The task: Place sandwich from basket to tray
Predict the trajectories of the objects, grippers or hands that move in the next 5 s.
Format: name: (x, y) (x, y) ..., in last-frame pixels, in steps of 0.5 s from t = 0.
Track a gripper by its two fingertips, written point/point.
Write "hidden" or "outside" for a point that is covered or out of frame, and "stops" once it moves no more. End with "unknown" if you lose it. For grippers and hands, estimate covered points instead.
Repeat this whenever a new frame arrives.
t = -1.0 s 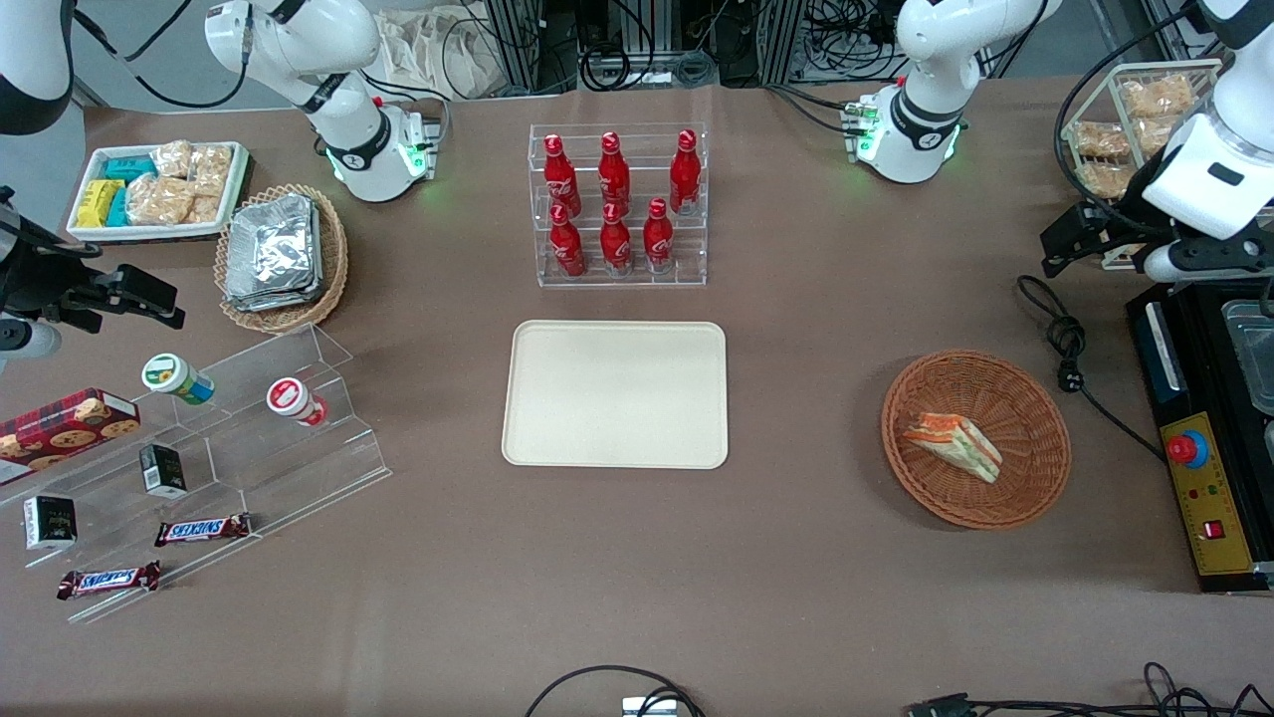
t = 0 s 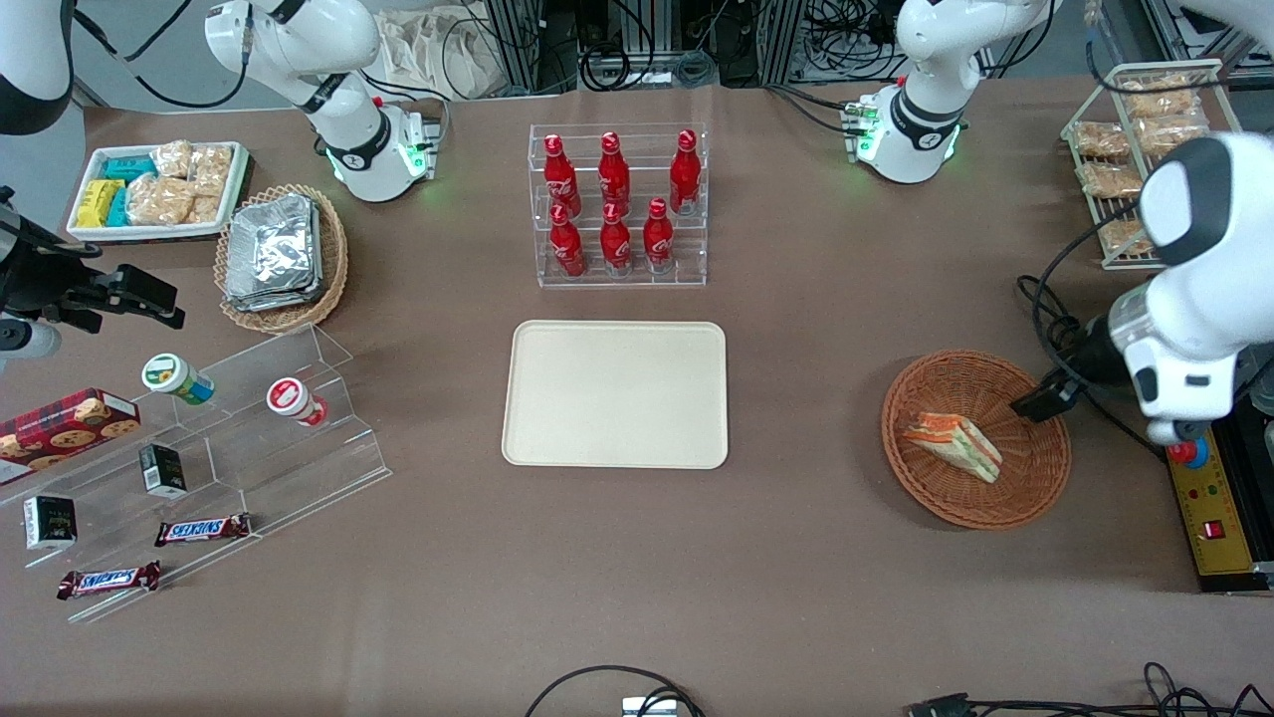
wrapped triangular sandwich: (955, 444) (955, 444) (955, 444) (952, 443) (914, 424) (876, 405) (820, 396) (723, 409) (682, 415) stops
gripper: (1017, 409)/(1057, 364) (968, 447)/(994, 398) (946, 453)/(970, 406) (937, 449)/(951, 420) (953, 434)/(961, 420) (940, 409)/(946, 397) (769, 348)/(782, 342) (687, 364)/(699, 363) (672, 390)/(683, 390) (668, 396)/(687, 397) (654, 397)/(706, 400)

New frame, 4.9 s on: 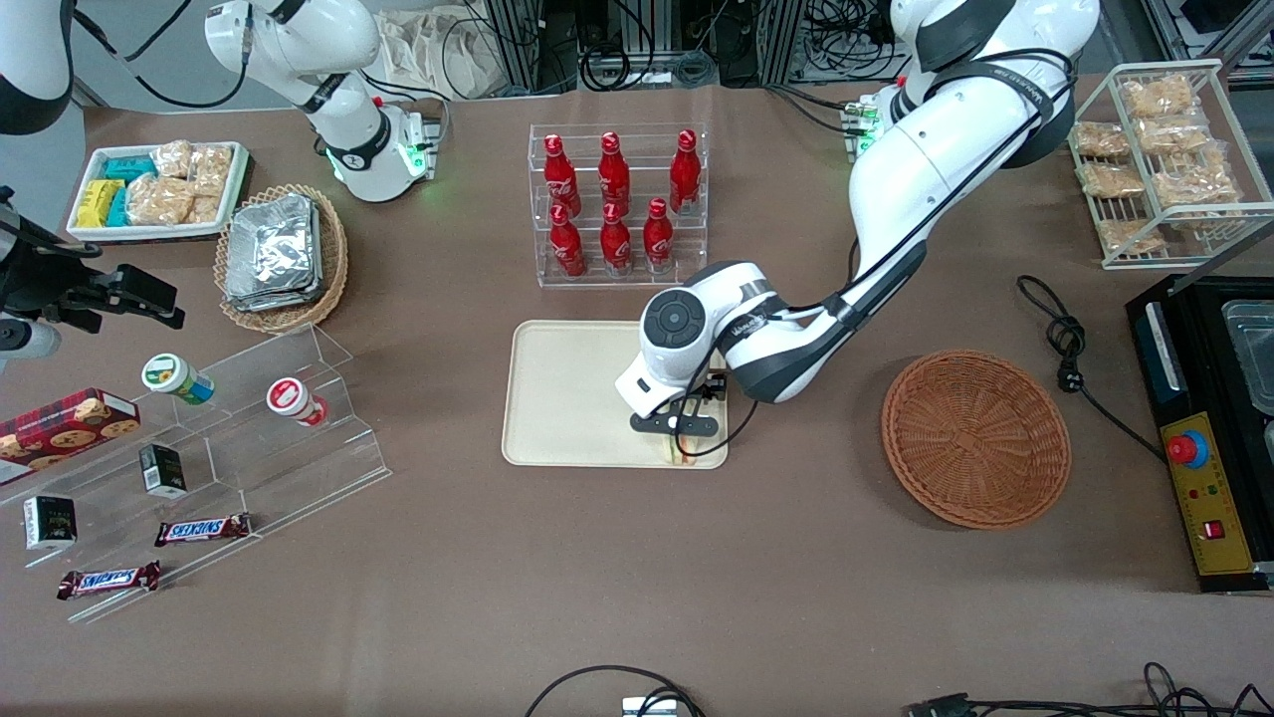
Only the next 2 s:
gripper: (657, 397)/(703, 400) (654, 404)/(711, 400) (818, 410)/(889, 392) (981, 368)/(1061, 360) (1032, 318)/(1116, 314)

